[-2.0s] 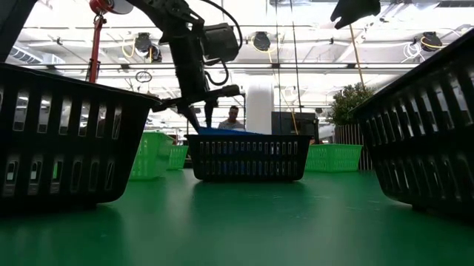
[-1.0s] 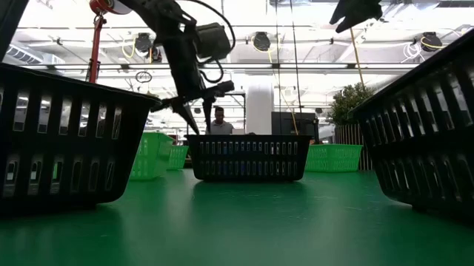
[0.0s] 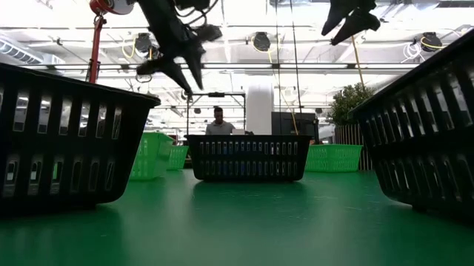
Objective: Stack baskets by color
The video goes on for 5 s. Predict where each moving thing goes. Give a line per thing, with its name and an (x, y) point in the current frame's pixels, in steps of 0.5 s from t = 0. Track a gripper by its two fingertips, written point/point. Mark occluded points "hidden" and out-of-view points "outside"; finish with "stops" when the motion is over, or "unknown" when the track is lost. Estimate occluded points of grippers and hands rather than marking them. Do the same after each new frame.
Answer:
green plastic basket: (332, 158) (332, 158) (332, 158) (332, 158) (332, 158) (332, 158) (332, 158) (332, 158) (332, 156) (327, 130) (315, 92)
robot's left gripper: (193, 94)/(202, 89) (175, 80)/(184, 75) (149, 73)/(157, 69) (149, 73)/(156, 68) (154, 68)/(161, 63) (164, 66)/(171, 60) (163, 66)/(172, 60) (164, 66)/(171, 60) (163, 65)/(170, 59) (162, 63)/(169, 57) (201, 42)/(212, 24)
robot's right gripper: (321, 36)/(330, 44) (327, 46)/(338, 55) (324, 41)/(335, 53) (327, 41)/(339, 53) (326, 47)/(338, 59) (316, 92)/(328, 99) (316, 127)/(328, 130) (317, 147)/(327, 147) (321, 150)/(325, 150) (327, 116)/(327, 116) (321, 73)/(321, 73)

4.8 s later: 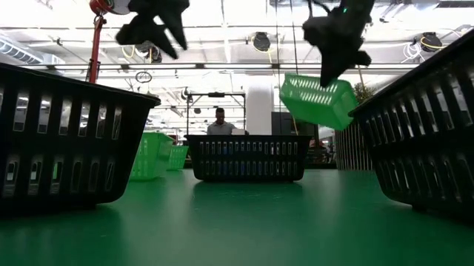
green plastic basket: (319, 100) (308, 81) (296, 69) (280, 66) (282, 57) (276, 43) (229, 17) (167, 8) (143, 32) (139, 69) (135, 106)
robot's left gripper: (177, 59)/(186, 51) (220, 18)/outside (238, 42)/(254, 23) (240, 60)/(257, 43) (248, 60)/(250, 58) (248, 59)/(248, 58) (208, 40)/(209, 40) (136, 21)/(136, 21) (99, 51)/(100, 51) (86, 98)/(87, 97) (84, 123)/(85, 123)
robot's right gripper: (324, 85)/(325, 85) (325, 74)/(325, 74) (313, 68)/(313, 68) (302, 68)/(302, 67) (296, 64)/(295, 62) (280, 7)/(279, 19) outside outside outside stops

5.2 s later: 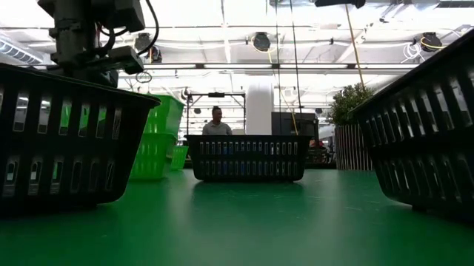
green plastic basket: (133, 120) (133, 127) (135, 139) (136, 144) (137, 147) (142, 150) stops
green plastic basket: (127, 156) (129, 156) (133, 156) (135, 156) (136, 156) (141, 156) stops
robot's left gripper: (86, 124)/(87, 124) (82, 126)/(83, 126) (88, 139)/(90, 139) (91, 140)/(102, 137) (95, 122)/(116, 115) (95, 94)/(112, 89) (110, 119)/(126, 117) (126, 120)/(141, 115) (124, 102)/(132, 90) (109, 116)/(108, 109) (100, 130)/(91, 126)
robot's right gripper: outside/(316, 5) outside/(314, 7) outside/(314, 7) outside/(314, 7) outside/(316, 12) (307, 3)/(314, 19) (305, 2)/(313, 21) (301, 40)/(310, 53) (292, 70)/(299, 79) stops

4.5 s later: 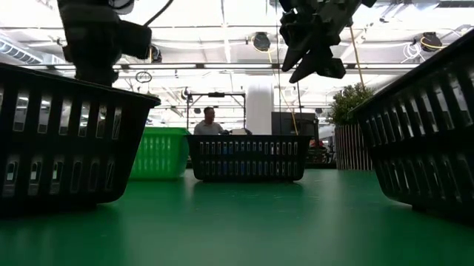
green plastic basket: (143, 151) (143, 151) (136, 142) (124, 151) stops
green plastic basket: (142, 156) (142, 156) (136, 148) (124, 156) stops
green plastic basket: hidden hidden (161, 157) (161, 157) (161, 157) (161, 157) (161, 157) (159, 157) (156, 157) hidden (122, 72)
robot's left gripper: (109, 116)/(108, 109) (100, 130)/(91, 126) (87, 138)/(72, 136) (88, 138)/(72, 137) (115, 105)/(117, 103) (109, 115)/(124, 114) (107, 136)/(130, 135) (109, 150)/(122, 151) (116, 150)/(118, 150) (115, 112)/(115, 112) (88, 61)/(88, 61)
robot's right gripper: (289, 70)/(295, 79) (290, 68)/(296, 78) (292, 66)/(297, 76) (292, 66)/(297, 76) (291, 65)/(297, 75) (296, 59)/(302, 67) (312, 56)/(315, 63) (325, 55)/(327, 61) (333, 51)/(335, 58) (335, 52)/(335, 58) (337, 52)/(336, 57)

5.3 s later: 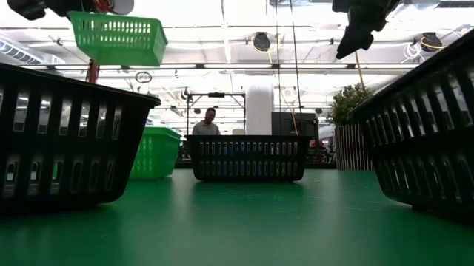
green plastic basket: (118, 39) (144, 57) (148, 78) (137, 95) (129, 105) (123, 115) (118, 127) (117, 132) (116, 141) stops
robot's left gripper: (89, 39)/(90, 38) (119, 58)/(120, 57) (117, 82)/(118, 82) (102, 96)/(103, 95) (99, 98)/(101, 97) (88, 112)/(89, 111) (79, 115)/(82, 114) (76, 116)/(80, 114) (65, 116)/(78, 113) (58, 120)/(80, 114) (64, 116)/(85, 109)
robot's right gripper: (338, 51)/(337, 56) (342, 53)/(341, 58) (343, 51)/(342, 56) (344, 48)/(343, 53) (340, 46)/(340, 52) (340, 46)/(340, 52) (340, 46)/(340, 52) (340, 46)/(339, 52) (342, 47)/(341, 53) (360, 40)/(367, 49) outside/(412, 3)

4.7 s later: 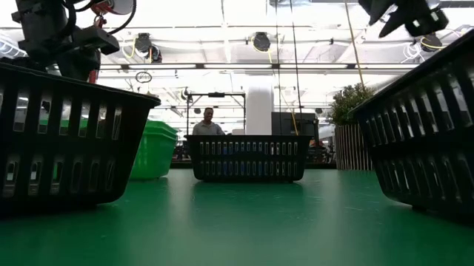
black plastic basket: (433, 129) (433, 129) (433, 129) (433, 129) (449, 94) (430, 63) (361, 40) (292, 16) (269, 42) (258, 81) (256, 99)
robot's left gripper: (58, 118)/(81, 111) (64, 116)/(84, 108) (69, 116)/(87, 109) (70, 115)/(88, 107) (70, 114)/(89, 106) (73, 114)/(92, 105) (81, 111)/(100, 101) (83, 110)/(103, 99) stops
robot's right gripper: (371, 23)/(379, 33) outside outside outside outside outside (357, 46)/(357, 46) (298, 34)/(298, 34) (297, 62)/(297, 62) (299, 106)/(299, 106) (299, 121)/(299, 121)

